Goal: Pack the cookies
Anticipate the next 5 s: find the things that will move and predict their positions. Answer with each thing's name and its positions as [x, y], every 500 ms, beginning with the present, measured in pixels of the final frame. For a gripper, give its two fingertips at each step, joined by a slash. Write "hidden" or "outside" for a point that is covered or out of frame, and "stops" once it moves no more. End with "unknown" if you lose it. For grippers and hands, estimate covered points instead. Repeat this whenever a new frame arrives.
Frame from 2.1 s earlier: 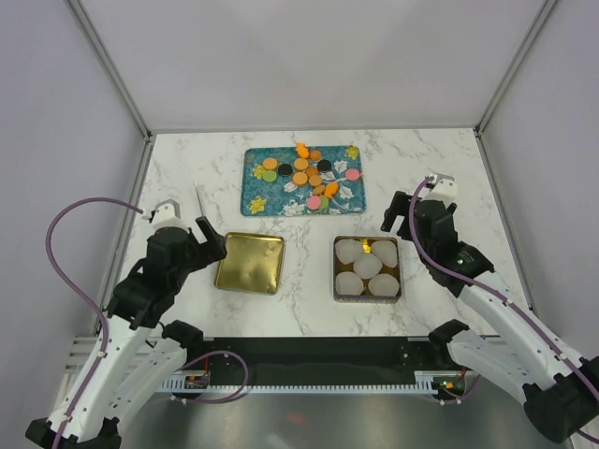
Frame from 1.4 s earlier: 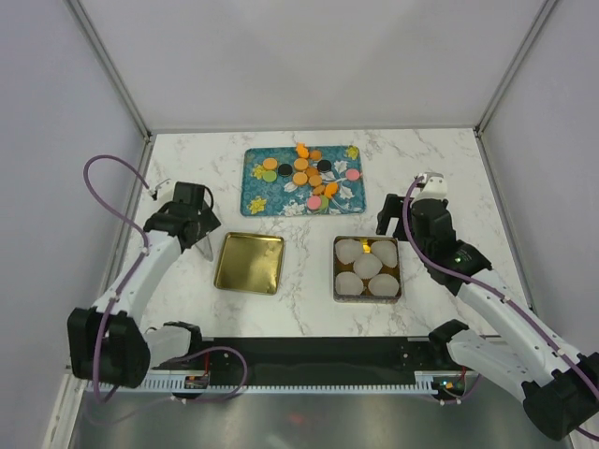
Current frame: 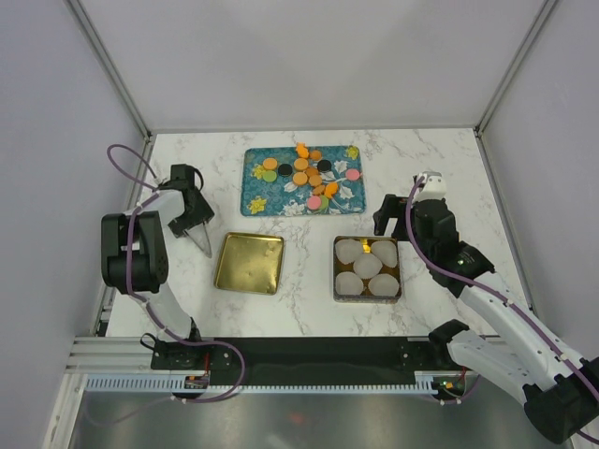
metal tongs: [195, 222] [195, 219] [217, 192] [257, 184] [291, 205] [298, 212] [300, 214] stops
robot's left gripper: [184, 235]/[205, 222] [189, 226]/[202, 218] [208, 202]/[223, 196] [252, 189]/[267, 188] [285, 213]/[299, 215] [287, 218]/[301, 220] [288, 218]/[303, 221] [289, 218]/[305, 220] [289, 213]/[306, 215] [292, 216]/[308, 219] [293, 218]/[307, 220]
robot's right gripper: [376, 214]/[408, 215] [373, 216]/[404, 216] [373, 215]/[405, 215] [380, 217]/[413, 218] [386, 220]/[419, 222] stops

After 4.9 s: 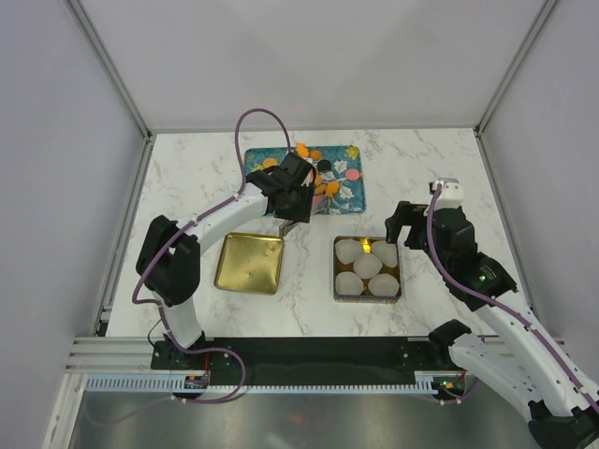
metal tongs: [303, 214] [302, 211] [310, 221] [338, 256] [358, 260] [362, 259] [365, 260] [345, 236] [313, 207] [311, 210] [311, 212]
pink round cookie: [316, 200] [317, 197] [332, 203] [367, 240] [383, 246] [385, 248] [385, 250] stops
robot's left gripper: [293, 218]/[308, 220] [294, 216]/[305, 218] [301, 223]/[312, 226] [330, 262]/[340, 268] [349, 259]/[359, 265] [351, 259]/[363, 266] [352, 257]/[367, 266] [336, 226]/[352, 232] [302, 211]/[317, 214] [298, 213]/[314, 217] [297, 218]/[313, 221]
robot's right gripper: [388, 220]/[421, 221] [388, 220]/[421, 221] [388, 220]/[422, 221] [396, 209]/[431, 213] [400, 212]/[435, 216] stops

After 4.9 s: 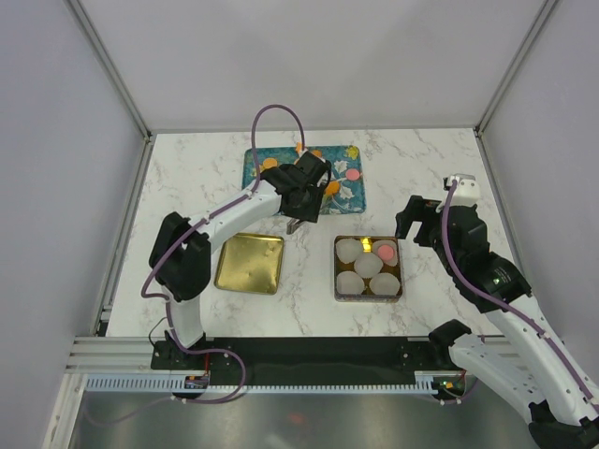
metal tongs: [311, 211] [310, 215] [309, 214] [310, 216] [314, 232] [318, 254] [323, 263] [325, 265] [322, 257] [312, 227] [303, 209]
green round cookie: [322, 202] hidden hidden hidden [340, 222] [344, 237] [349, 247] [348, 249] stops
robot's left gripper: [297, 216]/[313, 220] [298, 219]/[312, 222] [299, 218]/[310, 221] [297, 213]/[308, 216] [306, 224]/[317, 228] [309, 255]/[319, 261] [314, 261]/[325, 268] [314, 262]/[327, 270] [313, 261]/[327, 270] [312, 242]/[326, 249] [292, 214]/[308, 217]

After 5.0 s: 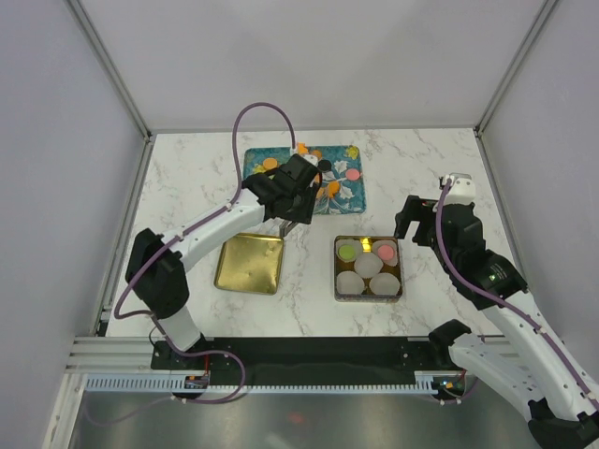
metal tongs: [302, 209] [305, 207] [307, 206] [306, 207] [304, 201] [315, 232] [326, 264] [335, 280] [341, 282] stops
small orange swirl cookie: [318, 193] [319, 193] [320, 191] [320, 189] [317, 184] [335, 213] [354, 243] [364, 259] [370, 263] stops
robot's left gripper: [292, 214]/[307, 218] [290, 217]/[305, 221] [294, 210]/[309, 214] [296, 211]/[308, 214] [294, 202]/[305, 205] [302, 215]/[313, 219] [319, 268]/[329, 274] [325, 279]/[335, 286] [333, 279]/[342, 286] stops

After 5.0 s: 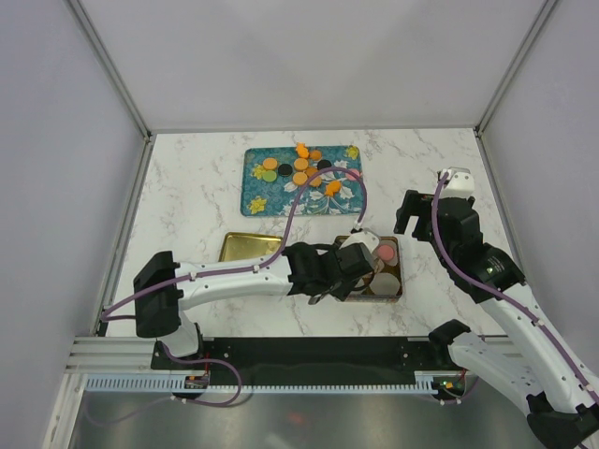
metal tongs: [345, 282] [308, 211] [310, 198] [308, 198] [306, 199] [306, 201] [306, 198] [304, 198] [306, 217] [329, 263] [346, 291]
orange round cookie: [315, 181] hidden hidden hidden hidden hidden hidden hidden hidden [356, 239] [378, 269]
robot's left gripper: [333, 274]/[346, 285] [298, 212]/[313, 216] [297, 203]/[312, 206] [293, 207]/[308, 210] [295, 204]/[309, 206] [297, 202]/[311, 205] [298, 200]/[309, 203] [293, 200]/[303, 202] [297, 218]/[307, 221] [320, 268]/[330, 274] [338, 291]/[347, 299]

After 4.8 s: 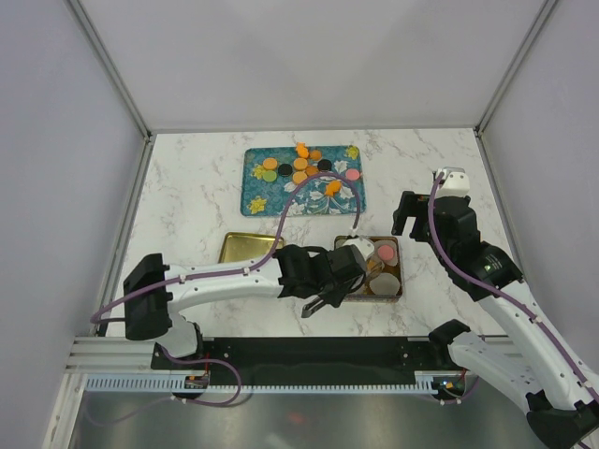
metal tongs: [343, 289] [353, 296] [356, 301] [358, 300] [359, 297] [356, 283] [332, 241] [303, 202] [298, 197] [300, 190] [301, 187]
orange round cookie: [374, 267] [386, 275] [388, 283] [388, 285] [385, 285] stops
robot's left gripper: [333, 288]/[342, 295] [344, 293]/[353, 301] [347, 296]/[356, 305] [347, 295]/[358, 305] [350, 293]/[362, 304] [348, 284]/[360, 294] [324, 236]/[338, 242] [289, 204]/[303, 207] [281, 207]/[295, 210] [281, 200]/[295, 203] [284, 196]/[298, 200]

